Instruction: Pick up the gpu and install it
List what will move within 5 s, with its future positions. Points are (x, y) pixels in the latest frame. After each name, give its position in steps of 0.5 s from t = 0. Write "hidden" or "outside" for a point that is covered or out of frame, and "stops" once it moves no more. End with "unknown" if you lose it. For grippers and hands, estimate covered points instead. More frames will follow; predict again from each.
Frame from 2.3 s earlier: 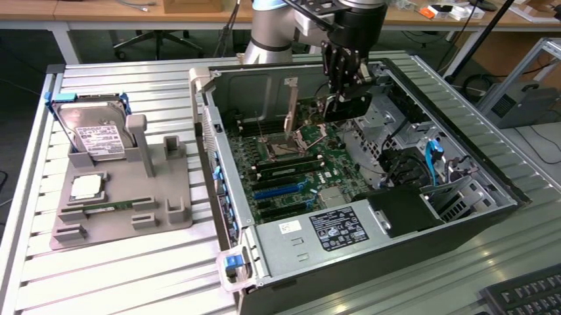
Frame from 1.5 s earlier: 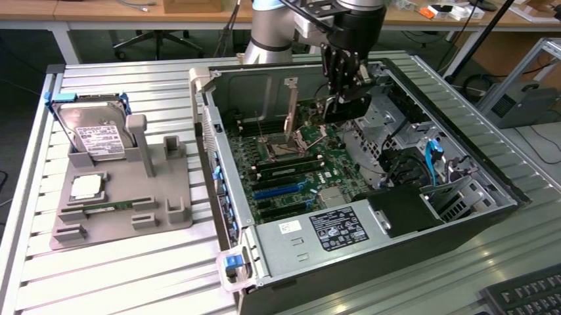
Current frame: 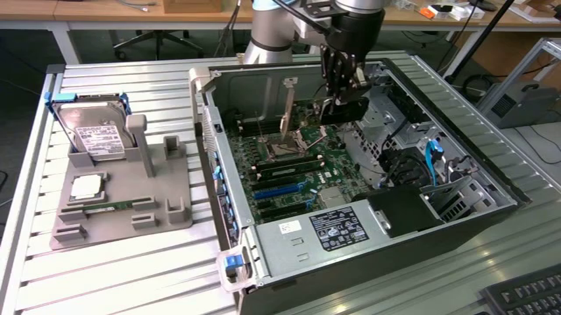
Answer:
graphics card: (324, 111) (322, 112) (321, 112) (321, 112) (320, 113) (318, 114) (317, 116) stops

